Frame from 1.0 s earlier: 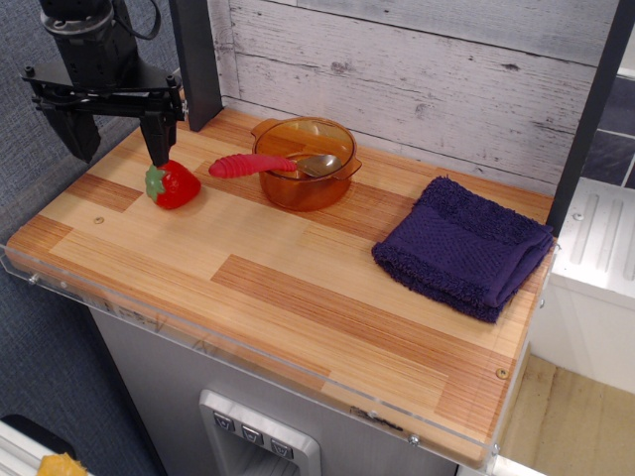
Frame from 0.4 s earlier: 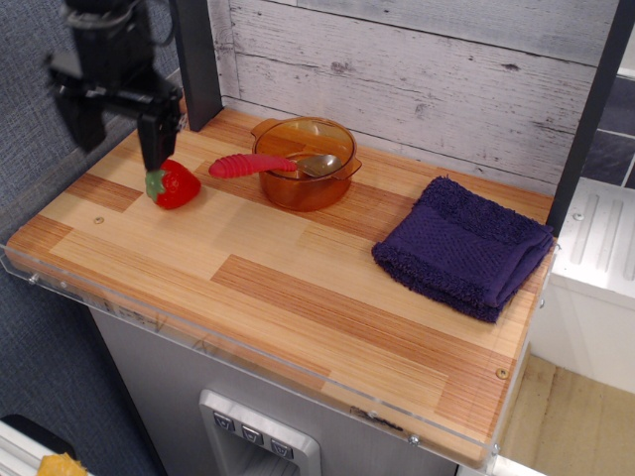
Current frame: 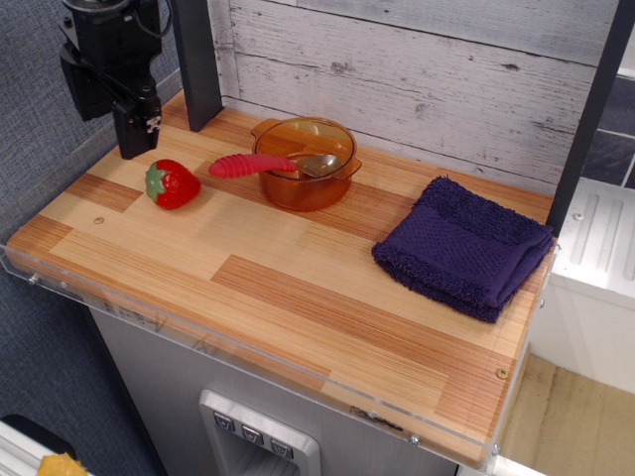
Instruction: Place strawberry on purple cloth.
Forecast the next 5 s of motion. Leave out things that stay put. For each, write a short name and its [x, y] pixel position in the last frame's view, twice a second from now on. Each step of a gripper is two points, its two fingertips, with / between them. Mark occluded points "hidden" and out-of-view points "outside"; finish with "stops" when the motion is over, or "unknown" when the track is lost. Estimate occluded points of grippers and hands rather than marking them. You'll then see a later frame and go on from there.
red toy strawberry: [173, 184] [173, 184] [173, 184] [173, 184] [174, 182] [166, 183] [127, 152] [191, 134] [277, 134] [372, 180] [444, 222]
black robot gripper: [95, 118]/[139, 155] [120, 128]/[150, 160] [150, 145]/[175, 178] [167, 159]/[186, 190] [170, 166]/[188, 194] [158, 165]/[180, 194] [119, 134]/[145, 164] [187, 117]/[209, 148] [276, 116]/[294, 152] [373, 164]/[384, 201] [449, 206]/[457, 245]

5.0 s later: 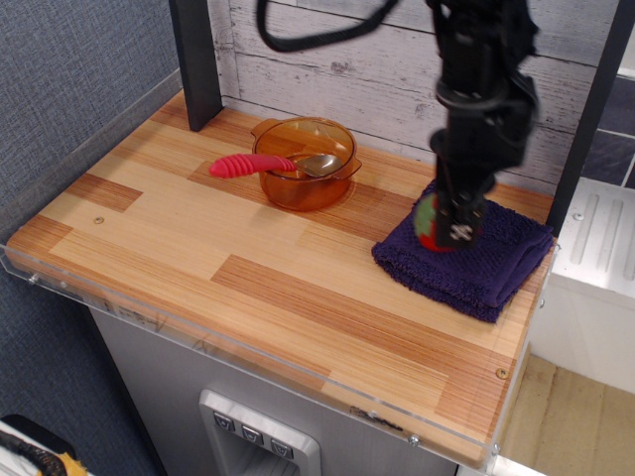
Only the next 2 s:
red toy strawberry: [444, 222] [473, 240] stops
black robot gripper: [449, 206]/[457, 245] [472, 227]/[481, 267] [467, 221]/[479, 272] [427, 159]/[445, 208] [325, 132]/[349, 177]

